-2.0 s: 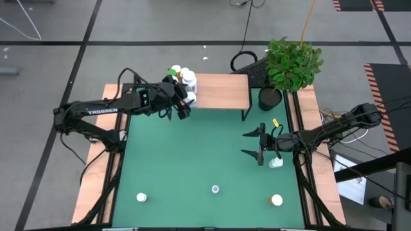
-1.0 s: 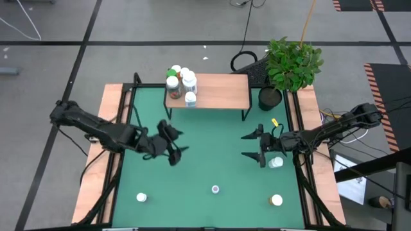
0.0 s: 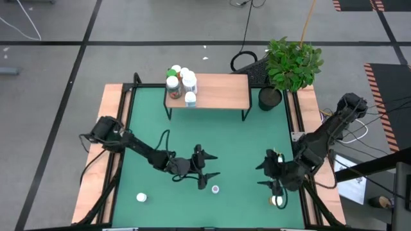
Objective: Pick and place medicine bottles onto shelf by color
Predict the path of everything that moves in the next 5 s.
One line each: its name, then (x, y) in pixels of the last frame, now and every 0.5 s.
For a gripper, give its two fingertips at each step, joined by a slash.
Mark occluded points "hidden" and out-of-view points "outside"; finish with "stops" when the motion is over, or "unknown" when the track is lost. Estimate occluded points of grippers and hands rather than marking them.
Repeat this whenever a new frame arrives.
white bottle with blue-grey label: (275, 163) (275, 163) (275, 163) (272, 165) (265, 166) (262, 166) (263, 166) (263, 166) (263, 166) (263, 163) (257, 145)
robot's left gripper: (218, 158)/(220, 173) (223, 146)/(225, 160) (231, 147)/(232, 161) (234, 151)/(234, 166) (234, 152)/(234, 167) (235, 152)/(235, 167) (259, 156)/(260, 171) (269, 157)/(270, 172) (268, 160)/(268, 173) (267, 160)/(267, 169) (263, 149)/(264, 158)
robot's right gripper: (258, 183)/(256, 170) (289, 173)/(290, 160) (280, 169)/(281, 158) (266, 173)/(267, 163) (253, 172)/(253, 163) (247, 173)/(246, 160) (257, 165)/(255, 149) (258, 164)/(256, 148) (258, 164)/(256, 148) (258, 164)/(256, 148) (268, 168)/(264, 151)

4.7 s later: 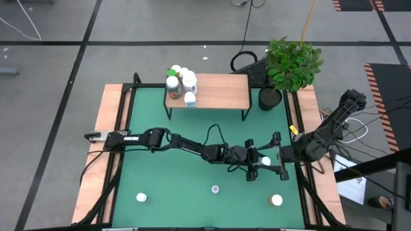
white bottle with blue-grey label: (263, 162) (251, 131) hidden hidden hidden hidden (211, 89) stops
robot's left gripper: (267, 158)/(268, 166) (257, 132)/(259, 140) (235, 93)/(239, 100) (219, 70)/(224, 76) (215, 73)/(221, 78) (215, 73)/(221, 79) (211, 69)/(220, 77) (210, 73)/(218, 81) (212, 76)/(221, 85) (210, 82)/(217, 90) (211, 82)/(217, 89)
robot's right gripper: (260, 166)/(258, 149) (273, 171)/(268, 153) (274, 173)/(269, 155) (270, 169)/(267, 152) (270, 169)/(267, 152) (270, 169)/(267, 152) (271, 167)/(268, 150) (264, 156)/(263, 140) (258, 152)/(259, 137) stops

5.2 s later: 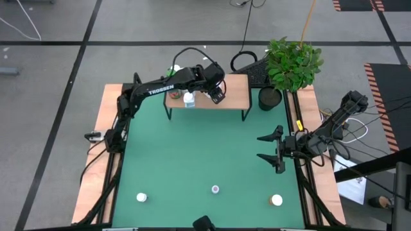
white bottle with blue-grey label: (210, 91) (213, 92) (214, 92) (228, 94) (242, 117) (243, 148) (241, 145) (241, 142) (240, 138) (235, 125) (224, 100)
robot's left gripper: (212, 83)/(217, 90) (212, 84)/(219, 94) (214, 85)/(219, 92) (225, 80)/(232, 88) (244, 105)/(253, 115) (245, 142)/(247, 156) (244, 138)/(247, 150) (243, 131)/(247, 143) (243, 130)/(247, 142) (227, 122)/(232, 141) (179, 90)/(189, 103)
robot's right gripper: (258, 153)/(258, 138) (258, 153)/(258, 138) (258, 153)/(258, 138) (249, 149)/(251, 135) (243, 147)/(246, 132) (256, 162)/(255, 143) (249, 149)/(250, 134) (247, 145)/(247, 134) (245, 139)/(246, 133) (237, 131)/(240, 122) (222, 98)/(225, 90)

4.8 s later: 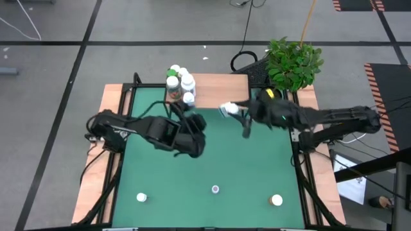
white bottle with blue-grey label: (228, 109) (217, 87) (208, 79) stops
robot's left gripper: (196, 105)/(204, 120) (159, 69)/(170, 79) (150, 60)/(161, 69) (150, 59)/(160, 67) (150, 59)/(160, 67) (153, 55)/(163, 63) (164, 89)/(172, 99) (176, 130)/(182, 139) (186, 113)/(191, 121) (188, 108)/(193, 116) (188, 102)/(194, 110)
robot's right gripper: (229, 111)/(232, 103) (216, 87)/(217, 80) (208, 79)/(208, 72) (204, 78)/(204, 72) (204, 79)/(204, 70) (206, 75)/(207, 65) (211, 96)/(211, 84) (216, 127)/(218, 115) (220, 136)/(221, 126) (223, 137)/(224, 129) (222, 137)/(224, 130)

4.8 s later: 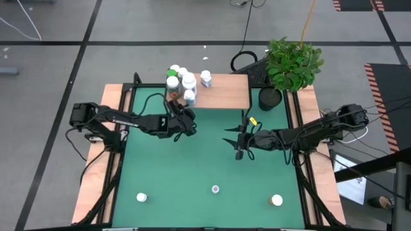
small white bottle: (142, 197) (142, 197) (142, 197) (142, 197) (142, 197) (142, 197) (142, 198) hidden hidden (211, 109) (211, 105)
robot's left gripper: (188, 105)/(193, 113) (188, 101)/(193, 109) (179, 124)/(183, 134) (155, 175)/(156, 185) (143, 193)/(144, 204) (140, 193)/(142, 204) (140, 195)/(141, 202) (152, 188)/(153, 194) (186, 153)/(186, 160) (208, 114)/(208, 121) (205, 94)/(205, 100)
robot's right gripper: (222, 137)/(224, 130) (222, 137)/(224, 130) (221, 144)/(223, 134) (221, 150)/(222, 139) (221, 150)/(222, 139) (221, 150)/(221, 139) (221, 150)/(221, 139) (222, 150)/(222, 139) (227, 156)/(227, 146) stops

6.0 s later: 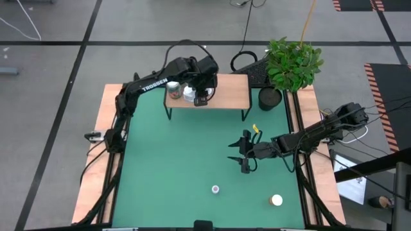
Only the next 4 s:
robot's left gripper: (205, 88)/(206, 94) (205, 87)/(205, 94) (205, 85)/(206, 95) (206, 82)/(208, 93) (223, 97)/(223, 105) (220, 97)/(220, 100) (214, 92)/(214, 95) (211, 93)/(212, 96) (218, 135)/(217, 146)

